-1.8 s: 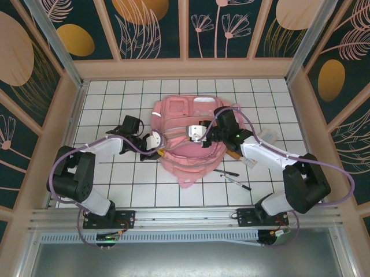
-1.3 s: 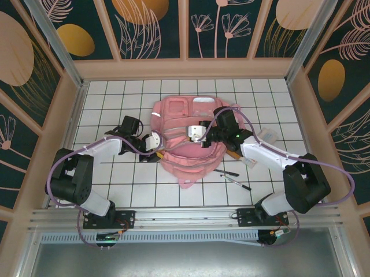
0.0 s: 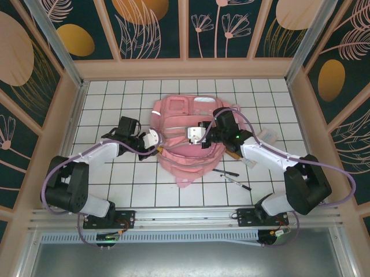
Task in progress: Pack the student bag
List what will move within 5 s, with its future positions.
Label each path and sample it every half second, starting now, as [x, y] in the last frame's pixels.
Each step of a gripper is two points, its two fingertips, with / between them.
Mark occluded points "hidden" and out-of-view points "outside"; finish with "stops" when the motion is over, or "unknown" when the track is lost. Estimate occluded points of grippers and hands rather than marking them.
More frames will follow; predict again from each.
pink backpack: [191, 137] [188, 140] [184, 143] [182, 145] [182, 144] [181, 142] [179, 140] [179, 135] [178, 134] [177, 133] [172, 133]
small orange notebook: [236, 149] hidden hidden hidden hidden [236, 149] hidden [236, 149] [236, 149] [236, 148] [231, 140]
robot's left gripper: [160, 149]/[160, 149] [148, 138]/[148, 138] [149, 127]/[149, 127] [139, 123]/[148, 141] [157, 132]/[161, 154] [163, 136]/[166, 158] [164, 138]/[166, 151] [163, 136]/[164, 137] [160, 129]/[161, 130] [157, 116]/[158, 117] [149, 109]/[150, 109]
robot's right gripper: [186, 135]/[186, 134] [181, 142]/[181, 141] [180, 146]/[180, 145] [179, 144]/[179, 143] [179, 143]/[179, 142] [178, 139]/[178, 138] [174, 145]/[175, 128] [221, 101]/[239, 105] [238, 140]/[248, 148] [237, 148]/[243, 154] [235, 142]/[235, 142]

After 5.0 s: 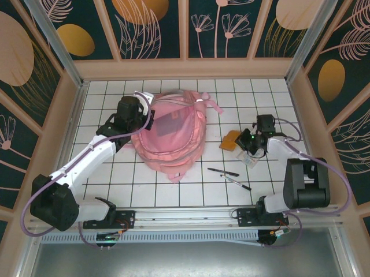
pink backpack: [172, 133] [173, 129] [173, 126] [174, 123] stops
small orange notebook: [231, 140] [208, 129] [186, 117] [168, 107] [166, 105] [167, 105] [167, 105] [167, 105] [167, 105] hidden hidden
clear plastic stationery pouch: [258, 148] [258, 148] [258, 148] [258, 148] [258, 148] [258, 148] [258, 148] [230, 136] [202, 124] [179, 112] hidden
robot's left gripper: [149, 109]/[150, 110] [154, 102]/[155, 102] [164, 104]/[165, 104] [162, 103]/[163, 103] [156, 104]/[156, 104] [155, 108]/[156, 108] [156, 110]/[157, 110] [157, 110]/[157, 110] [157, 109]/[158, 109] [159, 107]/[159, 107] [163, 105]/[163, 105]
robot's right gripper: [235, 143]/[235, 143] [194, 124]/[194, 124] [174, 111]/[174, 111] [173, 105]/[176, 112] [224, 113]/[229, 120] [259, 144]/[265, 153] [259, 151]/[263, 157] [260, 146]/[260, 146] [219, 124]/[219, 124] [180, 121]/[180, 121] [163, 111]/[166, 116]

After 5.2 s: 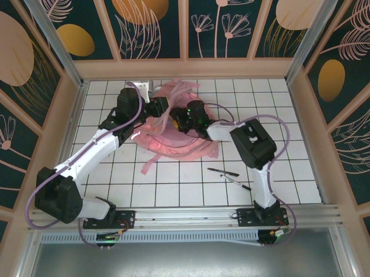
pink backpack: [175, 123] [174, 123] [173, 124] [171, 126] [166, 128] [167, 127] [168, 122] [171, 124] [173, 125] stops
robot's left gripper: [162, 100]/[166, 99] [150, 93]/[169, 96] [147, 110]/[165, 114] [141, 133]/[158, 133] [158, 143]/[171, 149] [157, 144]/[162, 158] [162, 145]/[162, 145] [167, 147]/[167, 147] stops
robot's right gripper: [170, 114]/[173, 121] [204, 124]/[210, 130] [206, 132]/[210, 133] [198, 129]/[201, 129] [196, 105]/[202, 107] [214, 115]/[234, 118] [188, 143]/[200, 144] [181, 147]/[189, 147] [179, 146]/[186, 147] stops

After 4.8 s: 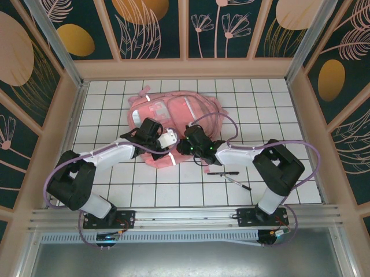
pink backpack: [173, 126] [173, 126] [173, 126] [173, 126] [173, 126] [171, 119] [168, 112] [165, 114] [164, 116] [165, 116] [167, 115]
robot's left gripper: [168, 148]/[168, 148] [168, 148]/[168, 148] [168, 147]/[168, 147] [169, 146]/[169, 146] [167, 146]/[167, 146] [156, 146]/[156, 146] [120, 113]/[139, 120] [130, 136]/[144, 128] [142, 144]/[148, 138] [142, 136]/[142, 136] [137, 123]/[137, 123]
robot's right gripper: [180, 145]/[184, 145] [181, 145]/[184, 145] [179, 146]/[184, 146] [180, 149]/[185, 148] [189, 146]/[189, 146] [198, 145]/[198, 145] [183, 145]/[183, 145] [159, 150]/[159, 150] [157, 155]/[157, 155] [177, 153]/[177, 153] [192, 153]/[194, 152]

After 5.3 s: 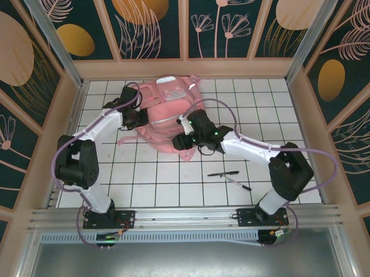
pink backpack: [168, 115] [168, 116] [169, 116] [169, 115] [170, 113] [170, 110] [171, 109] stops
robot's left gripper: [144, 122]/[144, 122] [146, 125]/[146, 125] [147, 125]/[147, 125] [145, 126]/[145, 126] [138, 111]/[141, 110] [132, 130]/[139, 125] [141, 125]/[148, 120] [142, 123]/[147, 120] [145, 115]/[145, 115] [146, 116]/[152, 112] [152, 112]/[163, 111]
robot's right gripper: [174, 143]/[181, 140] [174, 143]/[183, 139] [174, 145]/[176, 144] [183, 140]/[183, 140] [172, 145]/[172, 145] [167, 138]/[169, 137] [187, 120]/[196, 119] [187, 127]/[195, 127] [185, 128]/[193, 126] [182, 122]/[192, 120] [206, 112]/[216, 114]

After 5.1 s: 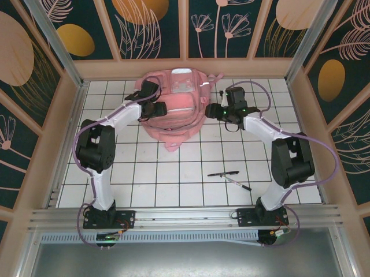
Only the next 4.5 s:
pink backpack: [172, 106] [175, 106] [178, 106] [179, 110] [178, 112] [178, 113] [175, 115] [177, 120] [179, 125] [181, 129]
robot's left gripper: [150, 113]/[161, 111] [150, 115]/[159, 111] [164, 117]/[164, 117] [164, 108]/[164, 108] [163, 112]/[163, 112] [163, 113]/[163, 113] [158, 116]/[158, 116] [149, 123]/[152, 120] [137, 136]/[144, 130] [146, 139]/[151, 134]
robot's right gripper: [207, 112]/[217, 114] [204, 112]/[214, 114] [200, 118]/[208, 119] [187, 130]/[196, 127] [181, 139]/[189, 134] [186, 132]/[186, 132] [194, 130]/[194, 130] [177, 145]/[177, 145] [164, 153]/[164, 153] [163, 152]/[163, 152]

